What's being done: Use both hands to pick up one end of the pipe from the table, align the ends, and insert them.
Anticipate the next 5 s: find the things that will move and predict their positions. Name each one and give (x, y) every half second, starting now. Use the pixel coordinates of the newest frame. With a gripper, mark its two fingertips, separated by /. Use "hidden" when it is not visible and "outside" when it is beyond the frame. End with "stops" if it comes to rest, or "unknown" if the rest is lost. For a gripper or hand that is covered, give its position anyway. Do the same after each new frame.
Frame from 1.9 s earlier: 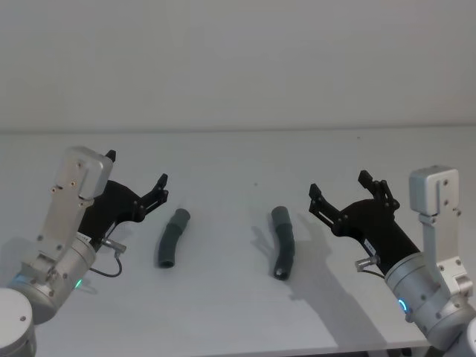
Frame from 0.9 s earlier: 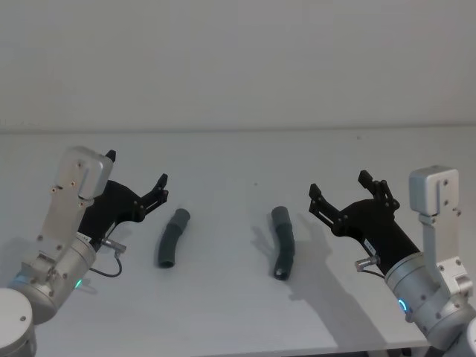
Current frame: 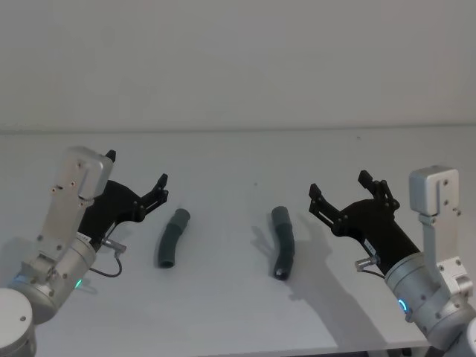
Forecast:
grey corrugated pipe with open socket: (284, 242) (284, 242) (284, 242) (284, 242) (284, 242) (284, 242) (284, 242) (284, 242) (284, 242) (283, 242) (291, 227)
robot's right gripper: (313, 187)/(361, 172) (313, 187)/(361, 173) (316, 203)/(363, 190) (301, 223)/(347, 210) (284, 231)/(328, 215) (276, 235)/(319, 218) (268, 234)/(310, 217) (265, 242)/(306, 225) (271, 240)/(296, 229) (278, 237)/(288, 233) (286, 228)/(296, 223)

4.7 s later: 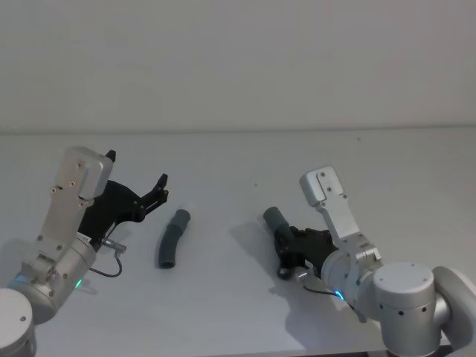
grey corrugated pipe with open socket: (283, 242) (297, 217) (312, 192) (311, 188) (310, 184) (310, 199) (313, 214) (315, 217) (313, 214) (310, 212) (306, 210)
robot's right gripper: (280, 237)/(290, 232) (291, 215)/(301, 210) (302, 184)/(313, 178) (300, 170)/(310, 161) (296, 178)/(303, 166) (298, 198)/(301, 185) (304, 220)/(305, 207) (305, 220)/(305, 206) (305, 217)/(305, 203) (299, 215)/(299, 202) (296, 214)/(296, 201)

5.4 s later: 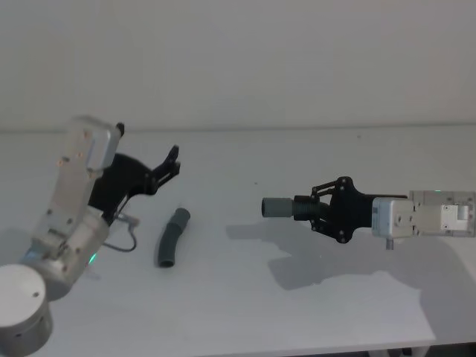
robot's left gripper: (124, 124)/(176, 147) (148, 111)/(203, 126) (165, 131)/(219, 144) (171, 147)/(222, 164) (167, 170)/(216, 188) (157, 181)/(205, 199) (157, 194)/(204, 211) (158, 204)/(203, 223) (158, 209)/(201, 230) (157, 211)/(199, 233) (156, 216)/(198, 237)

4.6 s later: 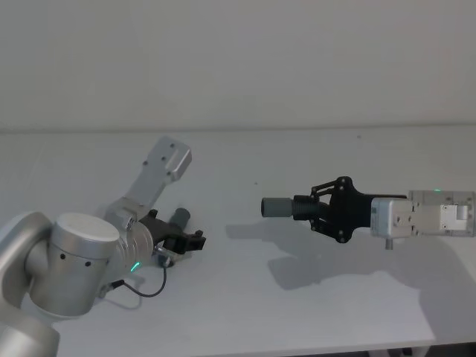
grey corrugated pipe with white connector: (172, 236) (172, 236) (172, 236) (173, 237) (176, 238) (190, 209) (192, 195) (191, 187) (190, 178) (177, 192) (164, 205)
robot's left gripper: (156, 213)/(198, 234) (156, 216)/(197, 237) (162, 218)/(189, 231) (171, 226)/(185, 233) (172, 229)/(186, 235) (187, 197)/(200, 205) (204, 172)/(216, 182) (206, 165)/(216, 177) (193, 171)/(198, 185) (171, 187)/(171, 201) (171, 196)/(170, 210)

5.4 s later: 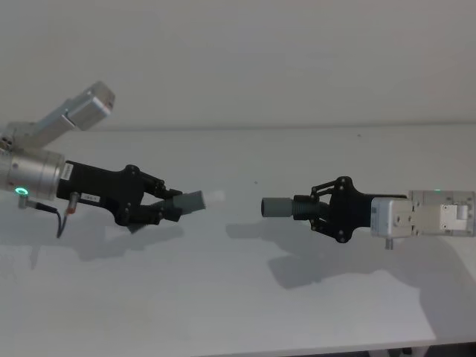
grey corrugated pipe with white connector: (176, 207) (186, 207) (196, 206) (202, 205) stops
grey corrugated pipe with open socket: (305, 209) (305, 209) (305, 209) (305, 209) (305, 209) (305, 209) (305, 209) (305, 207) (306, 194) (307, 182) (306, 175)
robot's left gripper: (182, 199)/(181, 212) (194, 201)/(193, 213) (202, 199)/(201, 211) (210, 199)/(209, 211) stops
robot's right gripper: (295, 213)/(295, 200) (295, 213)/(295, 200) (295, 213)/(295, 200) (295, 213)/(295, 200) (295, 213)/(295, 200) (295, 213)/(295, 200) (295, 213)/(295, 200) (294, 210)/(294, 197) (288, 174)/(288, 161) (293, 175)/(292, 162) (299, 180)/(297, 168)

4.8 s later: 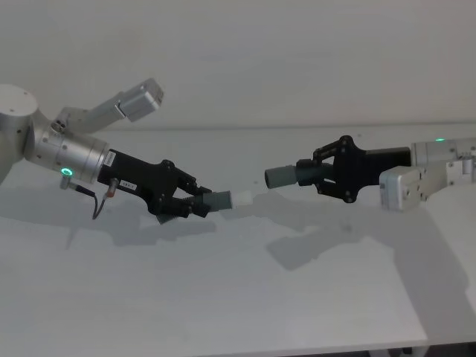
grey corrugated pipe with open socket: (308, 175) (304, 176) (300, 178) (298, 181) (295, 183) (293, 185) (292, 186) (290, 189) (286, 196) (285, 199) (289, 198)
robot's right gripper: (299, 179)/(298, 167) (296, 181)/(294, 169) (291, 183)/(289, 171) (290, 187)/(287, 175) (287, 188)/(285, 176) (285, 190)/(283, 177) (285, 192)/(282, 179) (283, 198)/(280, 185) (278, 205)/(275, 192) (276, 206)/(273, 193) (282, 204)/(279, 191)

